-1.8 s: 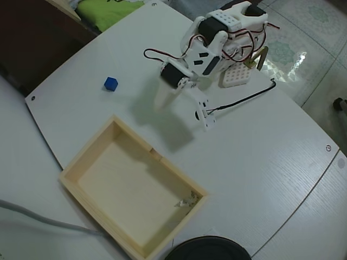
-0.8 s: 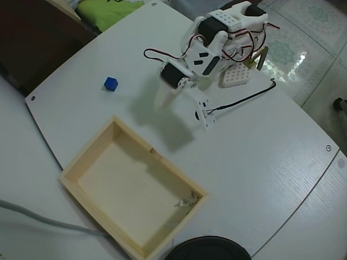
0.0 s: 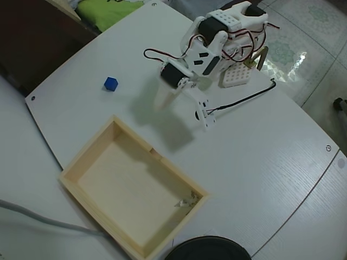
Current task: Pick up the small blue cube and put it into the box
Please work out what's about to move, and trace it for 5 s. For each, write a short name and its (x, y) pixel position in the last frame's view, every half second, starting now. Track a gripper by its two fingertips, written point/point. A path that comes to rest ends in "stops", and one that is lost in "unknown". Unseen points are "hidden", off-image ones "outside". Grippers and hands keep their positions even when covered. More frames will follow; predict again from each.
white robot gripper: (156, 109)/(159, 108) (156, 109)/(159, 108) (156, 109)/(159, 108) (156, 109)/(159, 108) (156, 109)/(159, 108) (156, 109)/(159, 108) (156, 109)/(159, 108) (156, 109)/(159, 108) (156, 109)/(159, 108) (156, 109)/(159, 108) (149, 99)/(153, 100)

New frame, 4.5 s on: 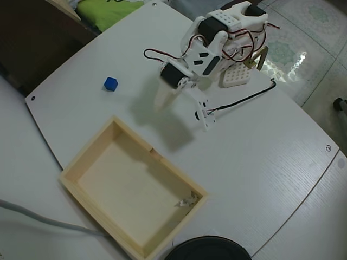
white robot gripper: (156, 109)/(159, 108) (149, 99)/(153, 100) (130, 63)/(137, 67) (95, 67)/(118, 66) (101, 69)/(128, 68) (102, 72)/(127, 70) (102, 76)/(126, 73) (102, 84)/(125, 81) (96, 83)/(117, 80) (93, 80)/(114, 76) (96, 83)/(117, 80)

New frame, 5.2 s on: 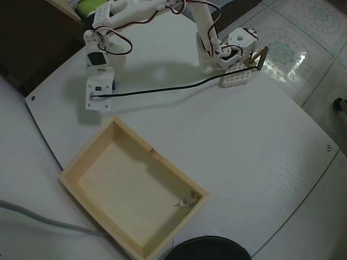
white robot gripper: (98, 85)/(118, 82) (99, 87)/(118, 85) (103, 88)/(119, 86) (106, 88)/(120, 86) (108, 88)/(120, 86) (106, 86)/(118, 83) (100, 83)/(114, 80) (102, 86)/(119, 83) (106, 87)/(121, 84) (109, 87)/(121, 84) (106, 85)/(118, 83)

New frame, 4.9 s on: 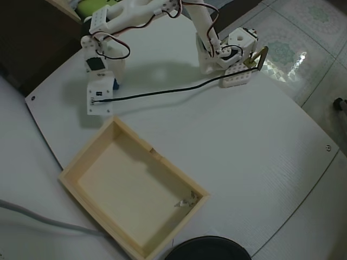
small blue cube: (113, 84) (106, 77) hidden hidden (127, 121) (135, 145) (138, 152) (141, 158) stops
white robot gripper: (107, 87)/(119, 84) (100, 80)/(113, 77) (98, 76)/(111, 74) (108, 98)/(120, 93) (121, 125)/(132, 118) (129, 151)/(140, 142) (126, 159)/(141, 146) (123, 166)/(143, 150) (120, 159)/(139, 143) (115, 132)/(131, 120) (119, 109)/(134, 106)

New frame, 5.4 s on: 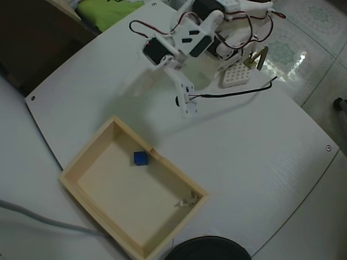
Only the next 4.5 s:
white robot gripper: (122, 90)/(137, 95) (134, 107)/(147, 107) (145, 110)/(158, 107) (149, 108)/(159, 105) (154, 105)/(160, 104) (158, 102)/(162, 102) stops

